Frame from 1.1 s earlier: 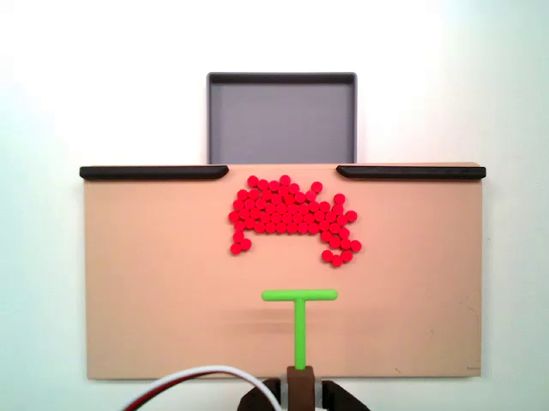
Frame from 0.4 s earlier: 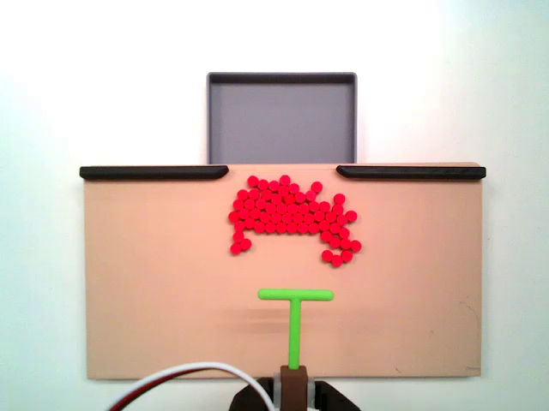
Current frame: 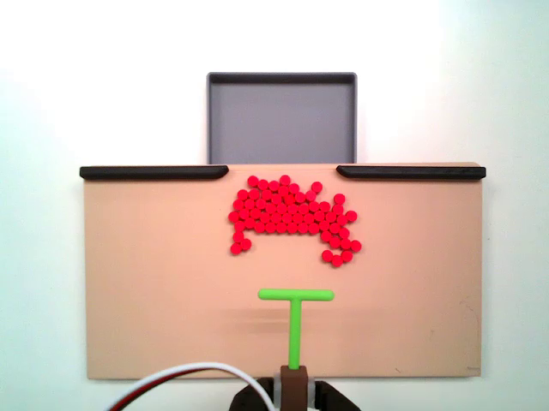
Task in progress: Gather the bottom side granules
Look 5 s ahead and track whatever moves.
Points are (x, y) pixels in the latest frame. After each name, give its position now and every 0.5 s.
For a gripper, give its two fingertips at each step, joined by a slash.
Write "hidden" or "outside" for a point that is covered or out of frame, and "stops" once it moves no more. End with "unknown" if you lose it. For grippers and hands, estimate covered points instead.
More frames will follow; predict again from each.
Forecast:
green T-shaped pusher with brown handle: (295, 345) (293, 345) (277, 345) (293, 348) (314, 349) (335, 349) (342, 343) (345, 326) (345, 306) (342, 287) (339, 294)
black robot gripper: (276, 378)/(312, 381) (274, 377)/(309, 381) (259, 377)/(294, 379) (276, 380)/(311, 383) (298, 380)/(332, 383) (321, 377)/(352, 381) (330, 368)/(360, 371) (333, 349)/(363, 351) (334, 329)/(363, 331) (331, 310)/(361, 311) (328, 318)/(358, 319)

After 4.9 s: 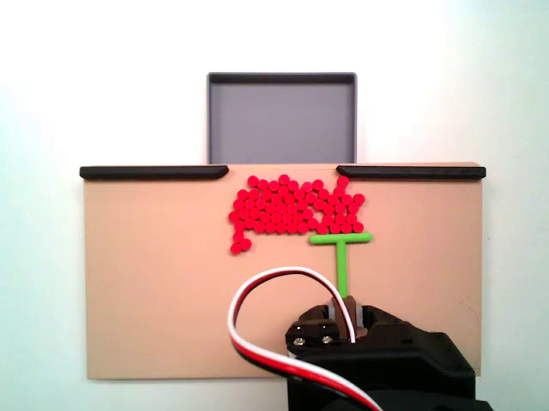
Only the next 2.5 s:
green T-shaped pusher with brown handle: (341, 283) (331, 341) (293, 349) (272, 339) stops
black robot gripper: (330, 305)/(360, 307) (318, 368)/(351, 370) (275, 380)/(310, 383) (254, 367)/(288, 370) stops

